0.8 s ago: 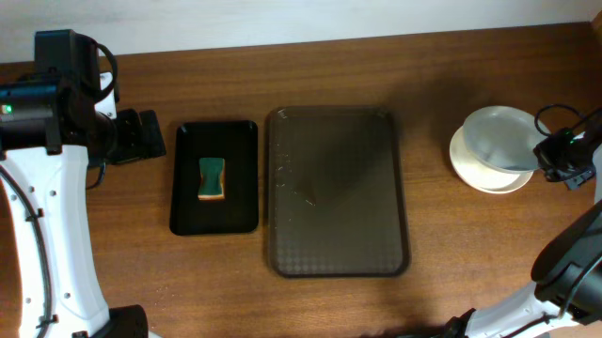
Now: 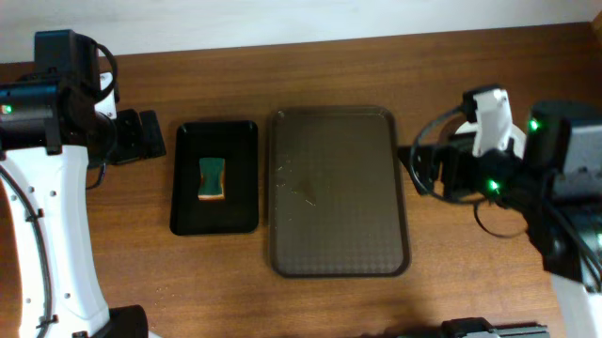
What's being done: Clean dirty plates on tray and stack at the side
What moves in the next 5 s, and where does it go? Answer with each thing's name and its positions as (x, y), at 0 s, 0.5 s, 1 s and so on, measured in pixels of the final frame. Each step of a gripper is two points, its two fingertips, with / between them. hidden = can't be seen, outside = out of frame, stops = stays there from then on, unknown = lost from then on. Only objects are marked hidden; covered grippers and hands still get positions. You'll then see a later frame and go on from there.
robot's left gripper: (98, 155)/(159, 140) (98, 155)/(159, 140) (98, 155)/(159, 140) (98, 155)/(159, 140) (79, 171)/(141, 150) (109, 221)/(162, 206) (125, 230)/(174, 215) stops
robot's right gripper: (398, 146)/(444, 136) (424, 194)/(479, 182) (412, 204)/(461, 194) stops

